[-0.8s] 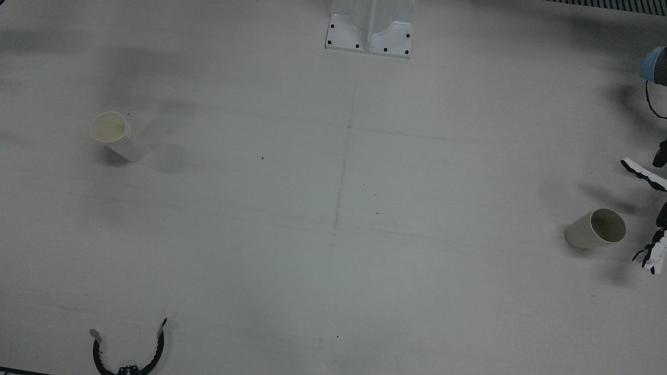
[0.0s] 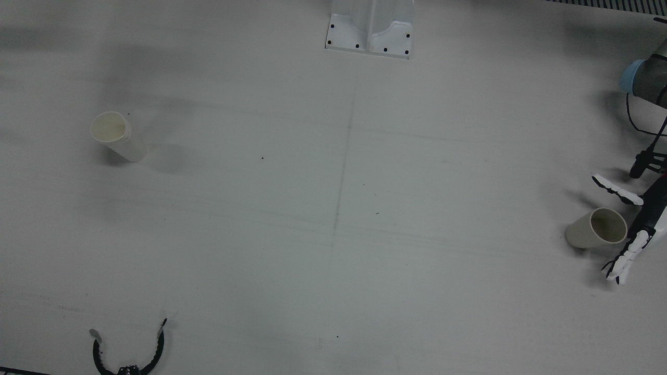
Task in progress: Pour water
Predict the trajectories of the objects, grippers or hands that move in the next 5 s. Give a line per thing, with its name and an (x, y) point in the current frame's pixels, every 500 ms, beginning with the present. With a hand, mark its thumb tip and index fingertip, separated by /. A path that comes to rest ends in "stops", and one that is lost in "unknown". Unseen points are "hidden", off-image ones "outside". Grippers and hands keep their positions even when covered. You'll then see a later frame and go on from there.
pale plastic cup: (118, 136) (118, 136) (118, 136) (118, 136) (118, 136) (118, 136) (118, 136) (123, 136) (127, 136) (132, 135) hidden
beige plastic cup: (596, 229) (595, 229) (594, 228) (593, 228) (592, 227) (592, 224) (594, 222) (600, 221) (606, 220) (612, 220) (567, 202)
left robot hand: outside outside outside outside outside outside (57, 95)/(19, 153) (84, 101)/(63, 153) (111, 107)/(108, 152) (138, 113)/(152, 152) outside
right robot hand: (594, 176)/(603, 271) (585, 179)/(594, 273) (577, 187)/(586, 268) (572, 202)/(580, 250) (568, 211)/(577, 237) (570, 207)/(577, 236) (571, 204)/(579, 233) (577, 204)/(586, 233) (583, 203)/(593, 233) (589, 203)/(600, 232) (543, 185)/(549, 213)

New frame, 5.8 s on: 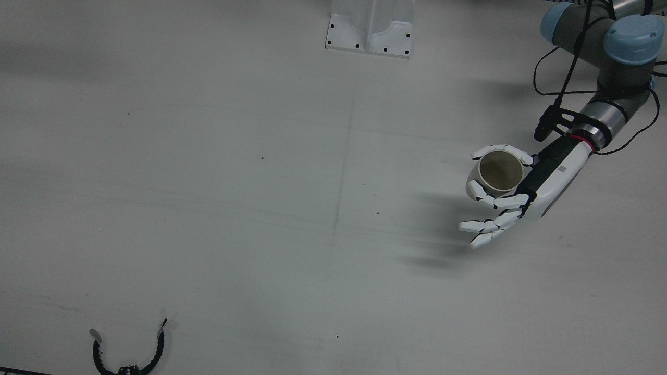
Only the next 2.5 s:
pale plastic cup: hidden hidden (261, 66) (261, 81) (261, 104) (102, 93)
beige plastic cup: (497, 175) (468, 160) (438, 145) (434, 144) (440, 149) (494, 169)
left robot hand: outside outside (255, 47)/(292, 103) (256, 59)/(288, 117) (257, 77)/(282, 136) (132, 87)/(114, 115)
right robot hand: (473, 156)/(471, 183) (445, 141)/(440, 168) (416, 126)/(410, 152) (412, 125)/(405, 150) (419, 129)/(412, 155) (473, 148)/(470, 174)

